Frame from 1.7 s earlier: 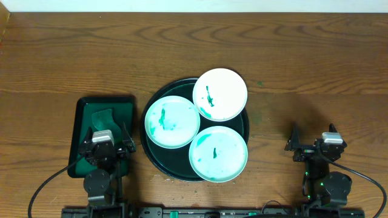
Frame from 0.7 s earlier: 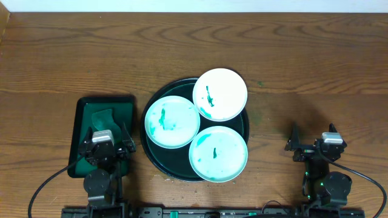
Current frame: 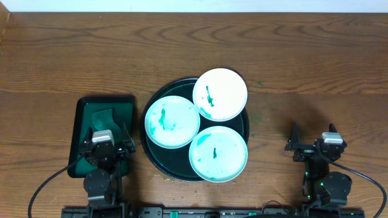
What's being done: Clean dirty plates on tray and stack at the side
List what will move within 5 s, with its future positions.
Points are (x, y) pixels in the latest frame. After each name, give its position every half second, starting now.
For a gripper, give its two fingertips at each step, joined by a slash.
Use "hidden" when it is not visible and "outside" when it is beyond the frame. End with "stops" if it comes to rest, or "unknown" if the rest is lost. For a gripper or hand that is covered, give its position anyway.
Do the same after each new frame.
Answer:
robot's right gripper: (294, 123)/(329, 125) (294, 123)/(329, 125) (294, 123)/(329, 125) (294, 123)/(329, 125) (294, 123)/(329, 125) (294, 123)/(329, 125) (294, 123)/(329, 125) (294, 123)/(329, 125) (294, 123)/(329, 125) (294, 123)/(329, 124) (279, 126)/(311, 119)

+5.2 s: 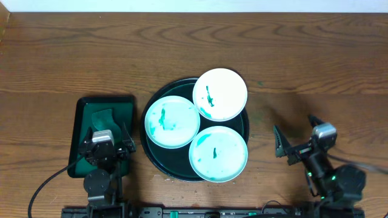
robot's left gripper: (92, 129)/(122, 124) (92, 129)/(122, 124) (92, 129)/(122, 124) (92, 129)/(122, 124) (92, 129)/(122, 124) (102, 129)/(131, 126) (100, 105)/(129, 102) (108, 125)/(135, 122) (101, 133)/(128, 125) (84, 131)/(110, 118) (86, 132)/(111, 120)
robot's right gripper: (275, 125)/(306, 114) (265, 97)/(288, 89) (247, 110)/(268, 109) (235, 124)/(257, 112) (230, 121)/(252, 111) (227, 117)/(251, 110) (227, 117)/(250, 111) (229, 123)/(253, 117) (229, 125)/(253, 119) (231, 126)/(255, 121) (233, 137)/(257, 133)

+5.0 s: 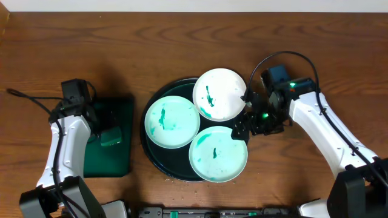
green sponge: (106, 127) (106, 127) (106, 127) (106, 127) (105, 127) (104, 127) (98, 122) (98, 116) (97, 115) (101, 124) (99, 127)
robot's left gripper: (86, 132)/(111, 120) (90, 134)/(114, 122) (92, 129)/(116, 119) (93, 129)/(116, 119) (90, 130)/(110, 121) (101, 126)/(102, 126) (90, 118)/(92, 117) (92, 111)/(94, 110) (92, 108)/(94, 108) (96, 120)/(98, 119) (98, 126)/(100, 126)
robot's right gripper: (233, 137)/(257, 133) (228, 143)/(252, 137) (221, 148)/(244, 140) (219, 150)/(242, 141) (219, 150)/(242, 142) (219, 150)/(242, 142) (219, 149)/(242, 141) (218, 149)/(242, 140) (218, 147)/(241, 138) (217, 147)/(240, 138) (220, 151)/(243, 143)

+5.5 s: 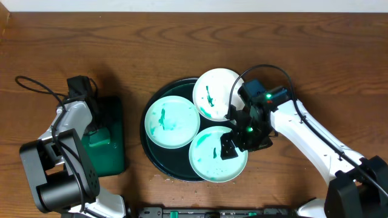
robot's left gripper: (87, 128)/(104, 121) (84, 126)/(102, 117) (84, 120)/(97, 113) (90, 127)/(103, 121) (88, 128)/(100, 121) (85, 130)/(95, 124) (88, 128)/(97, 123) (90, 127)/(99, 122) (88, 127)/(97, 121) (91, 129)/(96, 126) (92, 127)/(93, 126)

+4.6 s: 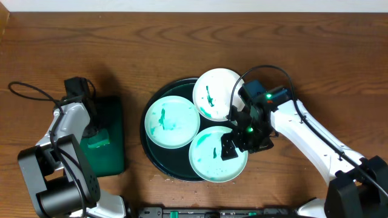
green sponge: (97, 131) (96, 130) (87, 111) (88, 114) (90, 116) (92, 119) stops
white plate: (220, 94) (220, 94) (220, 94) (220, 94) (220, 94) (220, 94) (220, 94) (220, 94) (220, 94) (223, 101) (224, 103)
robot's left gripper: (91, 129)/(96, 126) (91, 127)/(92, 126) (79, 107)/(80, 106) (82, 96)/(84, 95) (85, 103)/(86, 102) (85, 116)/(86, 116) stops
robot's right gripper: (223, 158)/(248, 152) (223, 158)/(248, 152) (220, 153)/(244, 146) (220, 152)/(244, 145) (220, 151)/(244, 144) (220, 136)/(246, 131) (215, 121)/(238, 116) (199, 113)/(217, 107) (196, 116)/(210, 113) (192, 121)/(204, 119) (194, 116)/(205, 114)

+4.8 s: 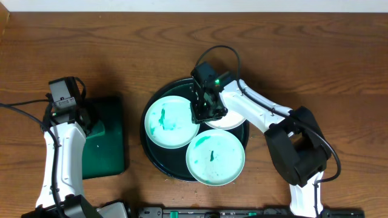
green sponge: (92, 121) (92, 121) (92, 121) (93, 122) (94, 122) (118, 116) (146, 114) (164, 115) (174, 118) (181, 121) (178, 125)
mint green plate: (215, 157) (215, 157) (215, 157) (215, 157) (216, 156) (217, 155) (218, 154) (215, 158) (215, 159) (216, 159) (223, 156)
robot's left gripper: (85, 118)/(86, 118) (85, 119)/(86, 118) (85, 119)/(86, 118) (85, 120)/(86, 119) (87, 119)/(88, 119) (105, 112)/(106, 111) (143, 110)/(144, 109) (165, 116)/(166, 115) (182, 112)/(183, 112) (188, 119)/(189, 119) (178, 126)/(179, 126)
robot's right gripper: (193, 121)/(204, 119) (193, 115)/(205, 114) (189, 128)/(199, 127) (192, 126)/(199, 125) (195, 124)/(195, 124) (195, 124)/(195, 124) (195, 124)/(195, 124) (197, 125)/(197, 125) stops

